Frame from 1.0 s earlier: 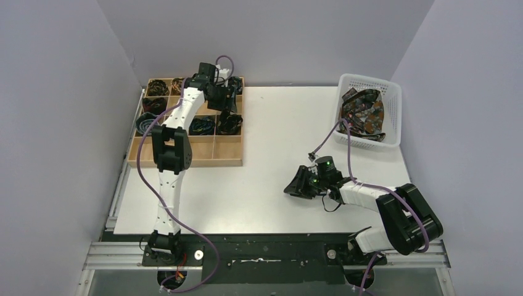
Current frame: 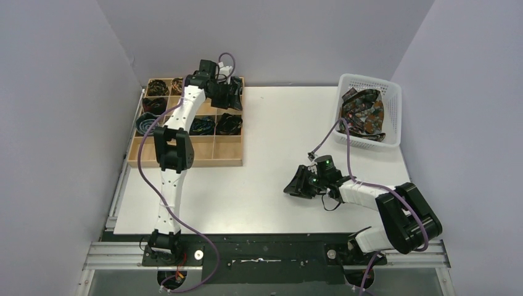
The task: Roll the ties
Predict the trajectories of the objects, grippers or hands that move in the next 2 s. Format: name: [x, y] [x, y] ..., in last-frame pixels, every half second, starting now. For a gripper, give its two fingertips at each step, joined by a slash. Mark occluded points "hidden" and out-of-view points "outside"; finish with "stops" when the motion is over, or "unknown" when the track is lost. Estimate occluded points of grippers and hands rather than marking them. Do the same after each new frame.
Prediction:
left gripper: [236, 100]/[240, 110] [230, 95]/[233, 114] [205, 104]/[220, 128] [190, 125]/[203, 150] [190, 130]/[200, 154]
right gripper: [288, 187]/[285, 192] [290, 177]/[288, 182] [293, 152]/[300, 162] [304, 139]/[307, 151] [309, 132]/[311, 145]

